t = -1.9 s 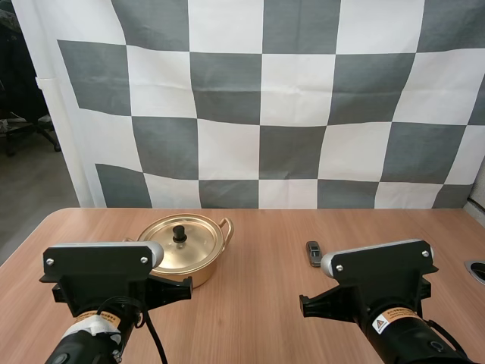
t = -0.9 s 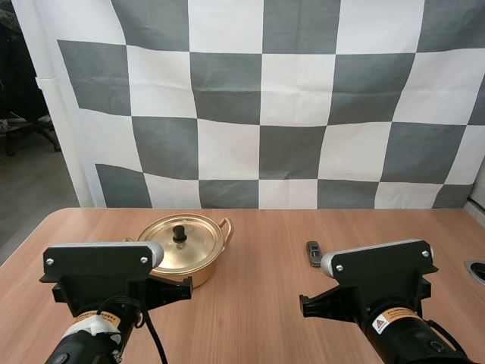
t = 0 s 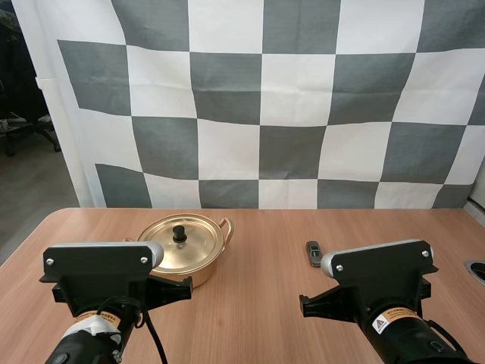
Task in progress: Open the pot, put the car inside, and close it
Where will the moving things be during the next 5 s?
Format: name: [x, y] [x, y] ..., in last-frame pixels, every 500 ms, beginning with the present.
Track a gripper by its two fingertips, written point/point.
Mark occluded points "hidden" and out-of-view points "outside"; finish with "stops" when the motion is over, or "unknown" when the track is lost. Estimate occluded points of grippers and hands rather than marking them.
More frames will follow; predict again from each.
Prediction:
robot's left gripper: [146, 254]/[146, 254] [146, 254]/[146, 254] [146, 254]/[146, 254] [146, 254]/[146, 254] [146, 254]/[146, 254] [142, 236]/[142, 236] [116, 172]/[116, 172] [126, 191]/[126, 191] [139, 158]/[139, 158] [158, 174]/[158, 174] [158, 201]/[190, 209]
robot's right gripper: [340, 269]/[340, 269] [340, 269]/[340, 269] [340, 269]/[340, 269] [340, 269]/[340, 269] [340, 269]/[340, 269] [346, 245]/[346, 245] [356, 206]/[356, 206] [363, 171]/[363, 171] [350, 171]/[350, 171] [334, 184]/[334, 184] [305, 210]/[340, 202]

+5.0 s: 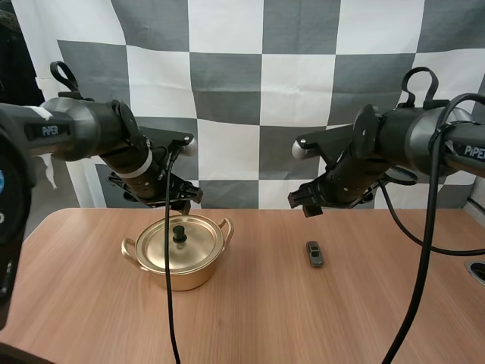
gold pot lid with black knob: [180, 243] [180, 243] [180, 243] [179, 238] [177, 232] [176, 227] [174, 149] [173, 109] [174, 106] [175, 109] [176, 111]
robot's left gripper: [158, 201]/[190, 209] [170, 213]/[201, 223] [169, 223]/[199, 233] [167, 227]/[197, 237] [176, 231]/[187, 235] [174, 214]/[186, 218] [169, 135]/[183, 139] [165, 90]/[181, 95] [166, 92]/[183, 97] [168, 95]/[184, 100] [169, 97]/[185, 101]
robot's right gripper: [305, 210]/[340, 202] [304, 205]/[339, 197] [304, 205]/[339, 197] [304, 205]/[339, 197] [304, 205]/[339, 197] [304, 211]/[338, 203] [299, 235]/[331, 228] [296, 248]/[327, 243] [299, 249]/[329, 245] [298, 248]/[328, 245] [297, 252]/[328, 249]

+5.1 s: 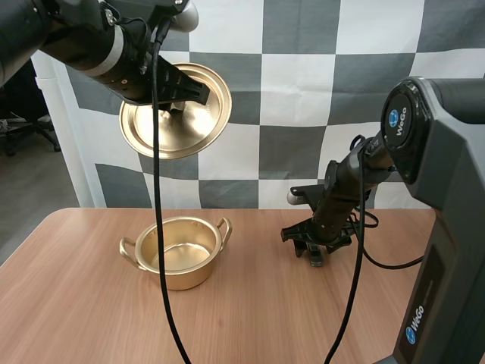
gold pot lid with black knob: [176, 111] [175, 110] [149, 0] hidden hidden hidden hidden hidden hidden hidden hidden
small gray toy car: [314, 253] [316, 247] [295, 206] [221, 190] [206, 210] [192, 230] [181, 247] [182, 255] stops
robot's left gripper: [169, 97]/[185, 101] [169, 95]/[185, 100] outside outside outside outside outside outside outside outside outside
robot's right gripper: [297, 253]/[328, 250] [306, 245]/[320, 244] [280, 200]/[295, 196] [204, 187]/[219, 179] [180, 213]/[194, 204] [171, 244]/[184, 234] [171, 249]/[183, 240] [173, 258]/[185, 248] [170, 261]/[188, 246] [164, 230]/[190, 212] [248, 134]/[256, 131]

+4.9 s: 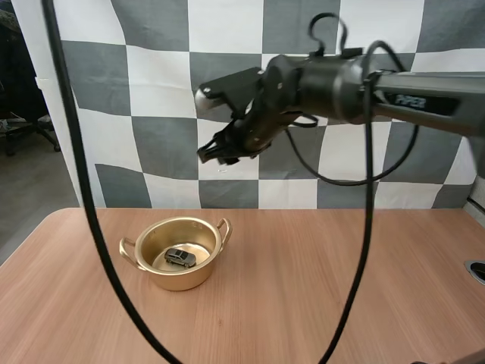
gold pot lid with black knob: hidden hidden [169, 153] [180, 207] [179, 222] [178, 237] [178, 238] [180, 240] stops
robot's left gripper: outside [137, 27]/[156, 35] [172, 159]/[185, 163] [179, 195]/[191, 199] [179, 213]/[191, 217] [177, 222]/[188, 227] [177, 223]/[188, 227] [177, 226]/[189, 230] [177, 226]/[189, 230] [177, 227]/[188, 231] [177, 232]/[189, 236]
robot's right gripper: [222, 155]/[242, 146] [305, 103]/[305, 103] [305, 108]/[305, 108] stops

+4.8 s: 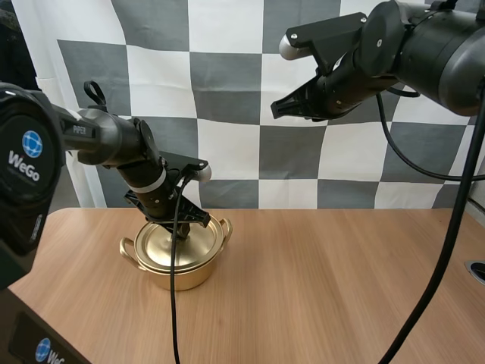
robot's left gripper: [177, 227]/[189, 232] [178, 233]/[189, 237] [178, 233]/[189, 237] [173, 210]/[192, 217] [160, 105]/[172, 110] [133, 7]/[133, 8] [87, 52]/[88, 53] [118, 154]/[118, 154] [135, 219]/[135, 219] [138, 226]/[138, 226] [150, 258]/[150, 258]
robot's right gripper: [306, 110]/[306, 110] [306, 110]/[306, 110] [306, 110]/[306, 110] [306, 110]/[306, 110] [311, 89]/[311, 89] [337, 76]/[337, 76] [358, 109]/[358, 109] [360, 151]/[360, 151] [341, 205]/[341, 205] [338, 235]/[338, 235] [334, 269]/[334, 269]

